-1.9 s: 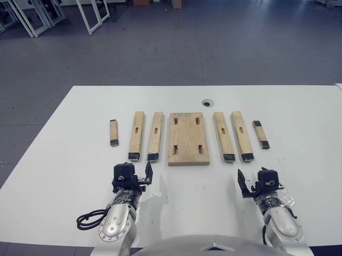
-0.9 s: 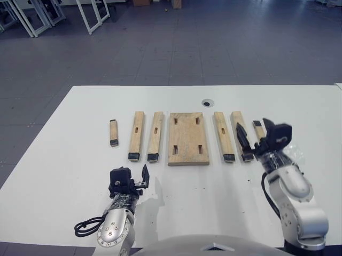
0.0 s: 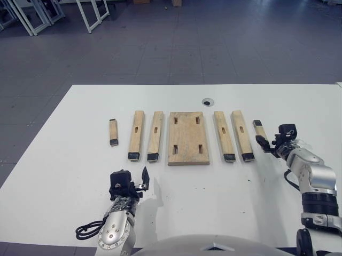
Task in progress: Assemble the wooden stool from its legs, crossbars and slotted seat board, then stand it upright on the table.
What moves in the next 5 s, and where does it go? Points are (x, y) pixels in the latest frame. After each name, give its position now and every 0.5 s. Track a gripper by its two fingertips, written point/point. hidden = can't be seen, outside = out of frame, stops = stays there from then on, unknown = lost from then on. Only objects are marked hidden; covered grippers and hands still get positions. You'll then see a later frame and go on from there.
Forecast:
short wooden crossbar with black ends: (261, 134) (261, 134) (267, 135) (224, 93) (183, 108) (179, 110) (176, 112) (130, 103) (127, 117) (130, 117) (130, 118)
left gripper: (122, 169)/(145, 166) (124, 169)/(146, 166) (121, 151)/(144, 150) (167, 105)/(174, 105) (172, 98)/(179, 98) (171, 98)/(176, 98) (169, 98)/(174, 98) (121, 88)/(126, 89) (119, 99)/(124, 104) (122, 99)/(128, 104) (122, 101)/(128, 106)
right gripper: (256, 136)/(276, 134) (258, 140)/(269, 138) (266, 141)/(275, 139) (225, 103)/(234, 98) (187, 120)/(196, 113) (187, 125)/(197, 116) (186, 129)/(198, 118) (208, 139)/(227, 129) (204, 153)/(224, 143) stops

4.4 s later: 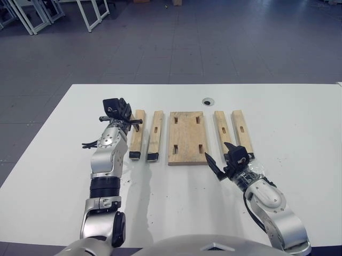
short wooden crossbar with black ends: (130, 117) (130, 118) (130, 118) (130, 119) (132, 125) (132, 131) stops
slotted wooden stool leg: (137, 134) (138, 135) (138, 135) (138, 136) (138, 140) (140, 148) (140, 150) (140, 150) (140, 150) (141, 150) (141, 147)
left gripper: (122, 99)/(128, 104) (122, 101)/(128, 105) (122, 102)/(128, 107) (122, 104)/(128, 108) (124, 110)/(130, 115) (119, 126)/(138, 127) (92, 70)/(120, 70) (101, 88)/(126, 88) (117, 142)/(141, 142) (126, 166)/(147, 165) (132, 164)/(146, 164)
right gripper: (205, 152)/(224, 142) (204, 152)/(224, 141) (204, 151)/(223, 141) (204, 151)/(224, 141) (205, 151)/(224, 141) (205, 151)/(224, 141) (205, 152)/(224, 143) (205, 151)/(225, 141) (207, 154)/(227, 145) (210, 153)/(230, 144) (219, 133)/(240, 126)

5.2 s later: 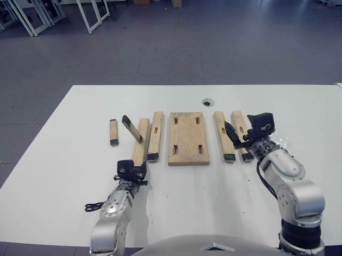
short wooden crossbar with black ends: (133, 129) (156, 104) (179, 79) (201, 59) (221, 45) (226, 44) (206, 76) (184, 118) (177, 119) (174, 121) (178, 119)
slotted wooden stool leg: (141, 145) (175, 123) (209, 100) (236, 82) (250, 71) (252, 68) (231, 91) (209, 125) (203, 122) (200, 121) (204, 118)
wooden seat board with four slots: (188, 139) (188, 139) (188, 139) (188, 139) (188, 139) (182, 148) (171, 167) (166, 175) (167, 172) (169, 170) (174, 168)
left gripper: (135, 163)/(145, 162) (155, 150)/(165, 151) (176, 138)/(184, 141) (183, 131)/(192, 137) (170, 133)/(182, 144) (158, 145)/(168, 161) (151, 159)/(154, 182) (151, 155)/(146, 186) (151, 155)/(148, 184) (152, 154)/(152, 182) (155, 155)/(157, 181)
right gripper: (224, 121)/(247, 115) (218, 111)/(230, 109) (211, 101)/(212, 103) (212, 89)/(208, 94) (227, 74)/(224, 80) (229, 72)/(228, 77) (211, 99)/(214, 100) (193, 135)/(198, 127) (188, 135)/(194, 126) (187, 137)/(193, 126) (193, 118)/(199, 109)

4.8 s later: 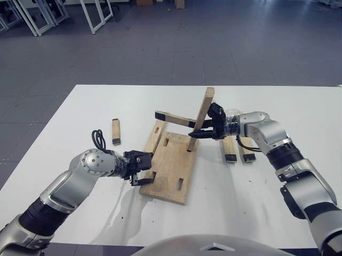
short wooden crossbar with black ends: (176, 119) (181, 119) (186, 118) (188, 118) (188, 118) (188, 118) (188, 118) (188, 118) (188, 118) (188, 118) (188, 123)
slotted wooden stool leg: (201, 118) (207, 117) (212, 115) stops
slotted wooden stool leg: (242, 136) (243, 136) (245, 135) (244, 135) (243, 134) (226, 118) (182, 77) (159, 97) (145, 108) (147, 114) (152, 133)
wooden seat board with four slots: (171, 168) (178, 167) (184, 166) (189, 166) (191, 166) (191, 166) (191, 166) (191, 166) (191, 166) (191, 166) (199, 172)
left gripper: (153, 154)/(154, 181) (158, 156)/(162, 181) (164, 158)/(170, 181) (166, 154)/(176, 175) (168, 140)/(182, 159) (174, 123)/(187, 137) (180, 104)/(190, 106) (183, 99)/(180, 97) (163, 96)/(156, 92) (161, 106)/(165, 109) (167, 129)/(172, 136)
right gripper: (188, 134)/(194, 125) (201, 93)/(207, 86) (214, 52)/(220, 48) (230, 78)/(242, 76) (243, 152)/(261, 149) (232, 140)/(246, 136) (210, 122)/(221, 115) (196, 140)/(206, 129) (223, 125)/(232, 122) (209, 171)/(221, 161) (219, 185)/(228, 170)

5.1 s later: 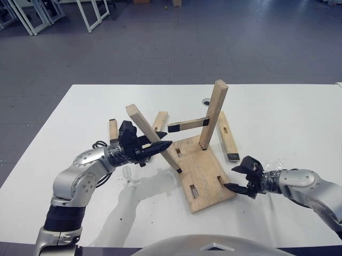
slotted wooden stool leg: (213, 115) (217, 115) (214, 115) (213, 115) (215, 115) (216, 115) (218, 116) (221, 117) stops
slotted wooden stool leg: (153, 138) (154, 128) (155, 127) (158, 125) (162, 125) (165, 125) (167, 125) (169, 125) (168, 124) (167, 121) (169, 118)
left gripper: (168, 133)/(173, 142) (167, 123)/(173, 131) (169, 123)/(174, 132) (172, 123)/(175, 133) (175, 122)/(179, 132) (177, 123)/(181, 134) (179, 123)/(183, 134) (181, 124)/(185, 135) (180, 123)/(183, 134) (175, 120)/(178, 131) (150, 114)/(160, 124)
right gripper: (223, 185)/(231, 169) (223, 186)/(229, 170) (223, 184)/(229, 168) (222, 184)/(228, 167) (221, 184)/(227, 167) (219, 169)/(226, 155) (187, 102)/(195, 97) (179, 106)/(187, 102) (250, 133)/(257, 128) (216, 139)/(223, 134) (211, 161)/(216, 155)

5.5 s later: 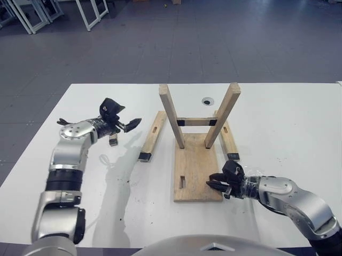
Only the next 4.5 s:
short wooden crossbar with black ends: (114, 132) (113, 133) (113, 133) (110, 132) (135, 127) (158, 126) (170, 132) (187, 129) (239, 113) (234, 111)
left gripper: (126, 107)/(142, 118) (112, 138)/(122, 138) (111, 139)/(118, 139) (109, 139)/(114, 139) (123, 152)/(130, 154) (145, 149)/(151, 151) (157, 150)/(163, 153) (158, 147)/(165, 149) (152, 146)/(161, 144) (151, 139)/(162, 138)
right gripper: (206, 182)/(209, 176) (206, 178)/(210, 173) (206, 164)/(211, 159) (201, 154)/(209, 147) (188, 105)/(191, 109) (171, 94)/(175, 91) (168, 100)/(176, 98) (186, 100)/(195, 98) (240, 92)/(249, 89) (234, 95)/(240, 92)

